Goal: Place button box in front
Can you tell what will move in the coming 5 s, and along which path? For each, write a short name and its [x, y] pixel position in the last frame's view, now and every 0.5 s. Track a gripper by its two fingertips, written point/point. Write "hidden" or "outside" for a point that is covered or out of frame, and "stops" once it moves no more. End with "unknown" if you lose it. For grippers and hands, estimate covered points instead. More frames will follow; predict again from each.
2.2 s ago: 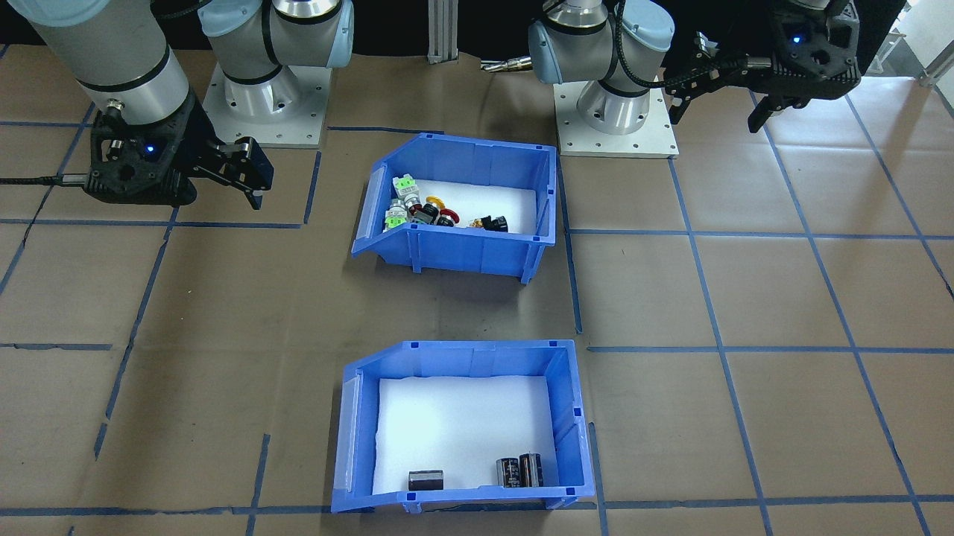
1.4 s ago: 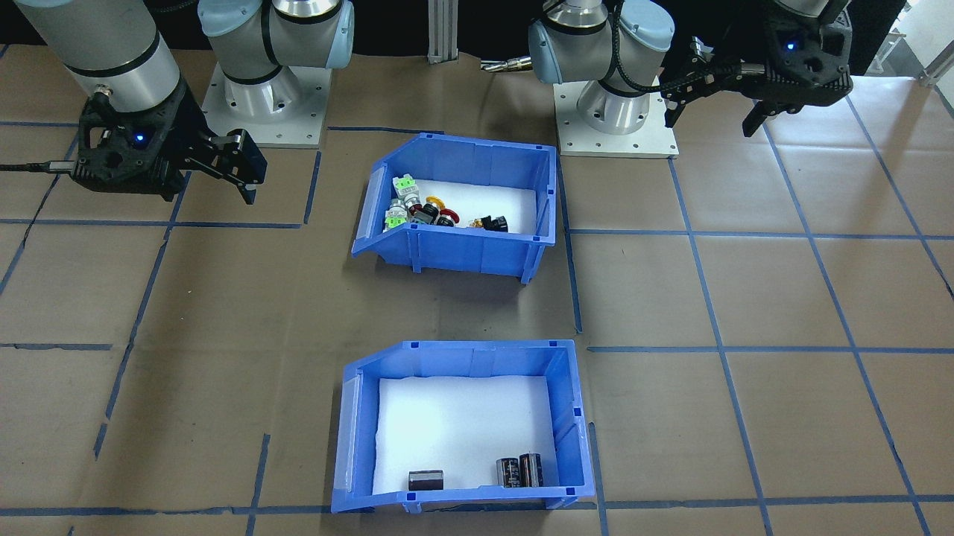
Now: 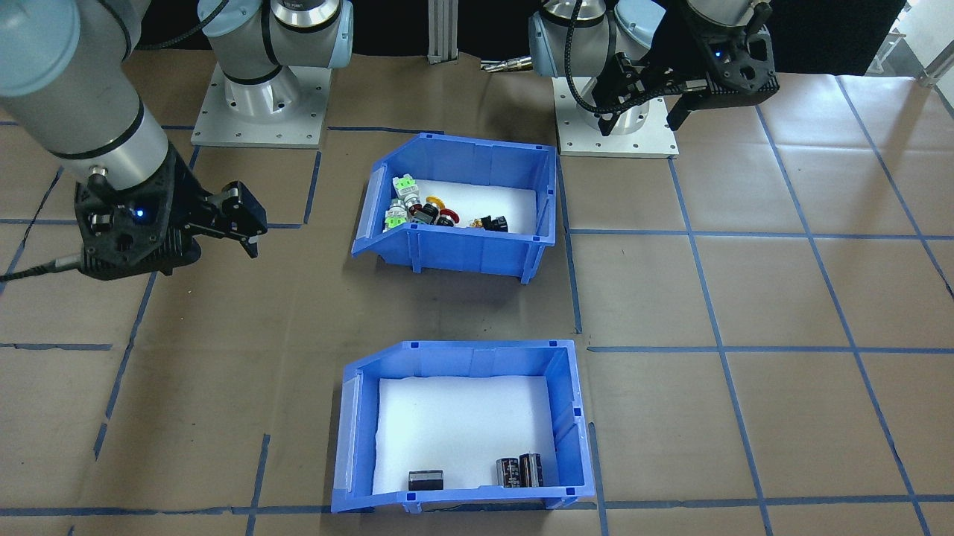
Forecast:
blue bin with push buttons: [459, 205] [459, 205] [459, 205] [459, 205] [459, 205] [459, 205] [459, 205] [459, 205] [459, 205] [477, 215] [527, 240]
blue bin with black capacitors: [462, 426] [462, 426] [462, 426] [462, 426] [462, 426] [462, 426] [455, 427] [423, 433] [392, 440] [331, 431] [218, 396]
black cylindrical capacitor: [426, 479] [426, 479] [426, 479] [426, 479] [426, 479] [426, 479] [418, 482] [384, 492] [350, 501] [285, 496] [164, 462]
left gripper: [170, 256]/[253, 256] [243, 314]/[299, 316] [316, 372]/[345, 375] [385, 402]/[397, 407] [448, 392]/[456, 396] [504, 383]/[508, 388] [484, 387]/[486, 393] [450, 385]/[452, 391] [417, 384]/[418, 390] [344, 369]/[346, 375] [200, 329]/[201, 337]
right gripper: [604, 132]/[674, 128] [580, 122]/[626, 121] [557, 112]/[577, 113] [536, 110]/[542, 114] [521, 122]/[526, 126] [506, 135]/[510, 140] [496, 154]/[500, 160] [486, 156]/[490, 162] [476, 158]/[479, 164] [485, 166]/[488, 172] [530, 186]/[532, 192]

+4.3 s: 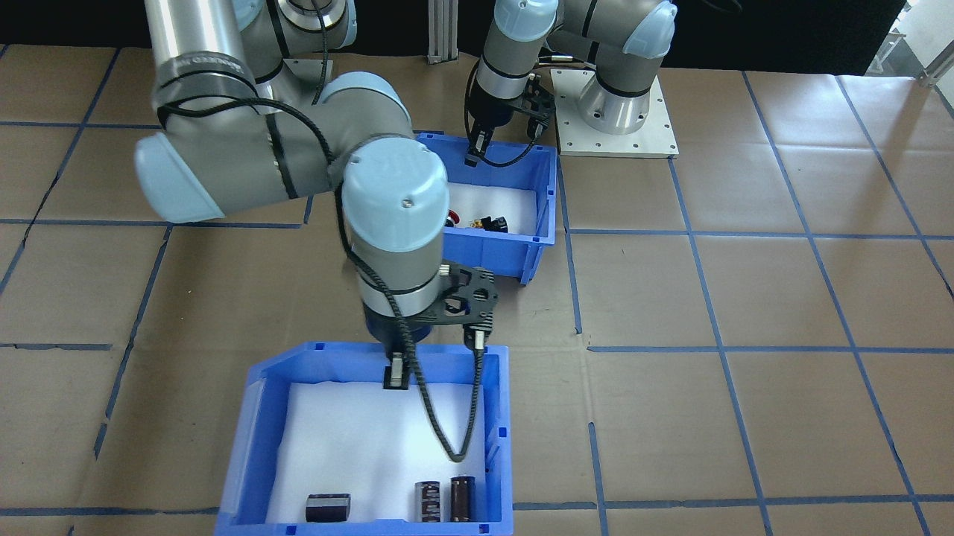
blue bin with push buttons: [459, 205] [509, 231] [559, 257] [561, 311] [492, 406] [448, 464] [442, 464] [435, 463] stops
blue bin with black capacitors: [371, 444] [258, 409] [145, 374] [78, 336] [79, 294] [84, 266] [95, 262] [107, 257] [151, 248] [226, 235] [288, 229]
black cylindrical capacitor: [328, 508] [207, 474] [86, 440] [12, 401] [9, 356] [7, 328] hidden hidden hidden hidden [288, 272]
left gripper: [395, 383]/[396, 389] [251, 343]/[252, 350] [107, 303]/[107, 312] [26, 264]/[26, 273] [40, 224]/[40, 233] [55, 198]/[55, 206] [73, 192]/[73, 201] [92, 187]/[92, 196] [144, 180]/[144, 188] [228, 170]/[229, 178] [298, 168]/[299, 176]
right gripper: [470, 159]/[473, 165] [514, 179]/[516, 185] [559, 198]/[560, 205] [563, 250]/[563, 257] [507, 349]/[508, 356] [474, 401]/[476, 409] [478, 379]/[482, 387] [482, 358]/[488, 365] [513, 293]/[540, 297] [571, 187]/[638, 185] [599, 133]/[685, 130]

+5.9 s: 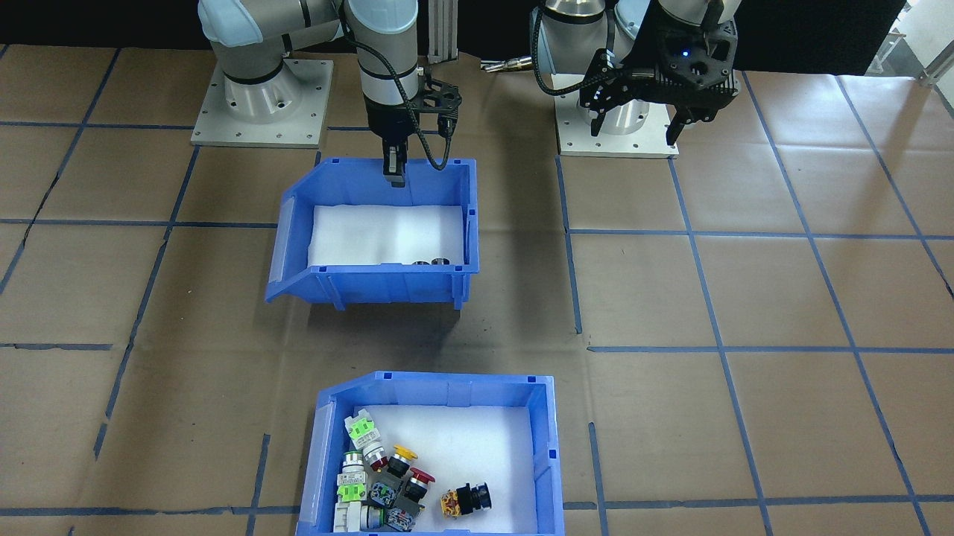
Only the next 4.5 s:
black cylindrical capacitor: [391, 268] hidden hidden hidden hidden hidden hidden [367, 238] stops
left gripper: [396, 180]/[398, 188] [405, 182]/[406, 189] [396, 189]/[399, 195] [374, 199]/[380, 207] [352, 210]/[361, 218] [281, 222]/[315, 226] [187, 237]/[256, 232] [131, 247]/[222, 240] [137, 252]/[228, 251] [142, 255]/[232, 259]

